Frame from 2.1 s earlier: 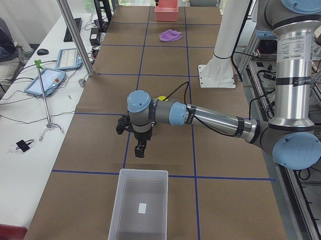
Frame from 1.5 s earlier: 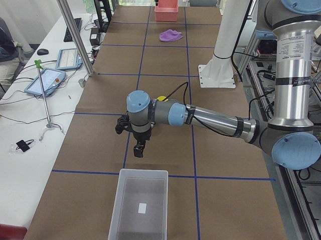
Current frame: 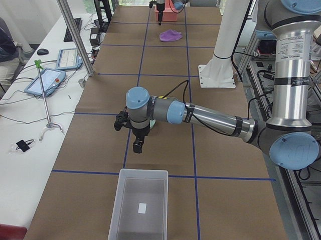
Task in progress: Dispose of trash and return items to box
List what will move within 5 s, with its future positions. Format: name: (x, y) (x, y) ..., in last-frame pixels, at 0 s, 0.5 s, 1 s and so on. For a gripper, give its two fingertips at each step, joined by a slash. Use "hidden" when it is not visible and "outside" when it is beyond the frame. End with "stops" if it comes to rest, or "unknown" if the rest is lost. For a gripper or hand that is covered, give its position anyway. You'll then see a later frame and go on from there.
purple cloth: (171, 35) (171, 35) (170, 35) (168, 30) (165, 24) (161, 7) hidden hidden (168, 10) stops
robot's left gripper: (140, 152)/(145, 137) (138, 151)/(143, 135) (139, 149)/(142, 134) (140, 140)/(141, 125) (144, 128)/(144, 114) (148, 119)/(147, 107) (153, 111)/(152, 100) (160, 110)/(159, 100) (162, 111)/(161, 102) (162, 109)/(162, 105) (162, 102)/(162, 102)
robot's right gripper: (159, 23)/(160, 19) (164, 30)/(165, 26) (168, 32)/(168, 28) (169, 30)/(169, 30) (163, 17)/(163, 17) outside outside outside outside outside outside

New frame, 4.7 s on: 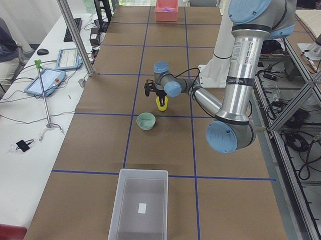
yellow cup: (162, 104) (157, 99) (146, 115) (139, 140) (140, 164) (140, 188) (140, 194) stops
robot's left gripper: (162, 107)/(162, 106) (160, 101)/(160, 100) (144, 113)/(144, 113) (128, 152)/(128, 152) (132, 183)/(132, 183) (136, 197)/(136, 197) (138, 199)/(138, 198) (129, 192)/(135, 177) (128, 159)/(132, 143) (142, 135)/(143, 122) (148, 132)/(149, 121)
robot's right gripper: outside outside (156, 5)/(156, 0) (157, 11)/(156, 6) (157, 12)/(157, 8) (158, 13)/(157, 9) stops

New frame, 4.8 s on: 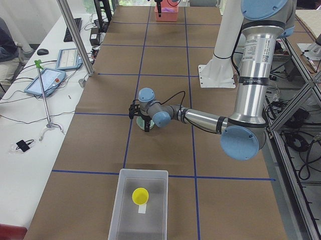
pale green bowl: (145, 121) (145, 120) (145, 119) (143, 142) (141, 172) (139, 195) (141, 206) (141, 216) (142, 217) (142, 217) hidden
robot's left gripper: (147, 132)/(148, 120) (149, 130)/(150, 125) (147, 127)/(147, 126) (138, 147)/(138, 147) (136, 186)/(136, 186) (135, 211)/(135, 210) (139, 223)/(139, 222) (138, 234)/(138, 233) (139, 236)/(139, 235) (141, 236)/(141, 236) (138, 238)/(140, 232)

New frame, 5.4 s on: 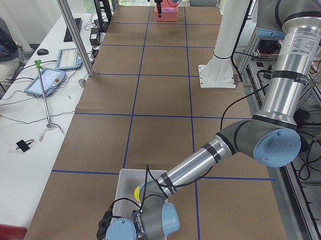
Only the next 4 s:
robot's left gripper: outside/(136, 221) (119, 203)/(125, 181) (136, 145)/(139, 128) (143, 132)/(146, 117) (146, 140)/(150, 126) (150, 145)/(154, 130) (152, 147)/(155, 132) stops
robot's right gripper: (159, 16)/(158, 11) (158, 13)/(157, 9) (157, 8)/(157, 3) (160, 6)/(159, 1) stops

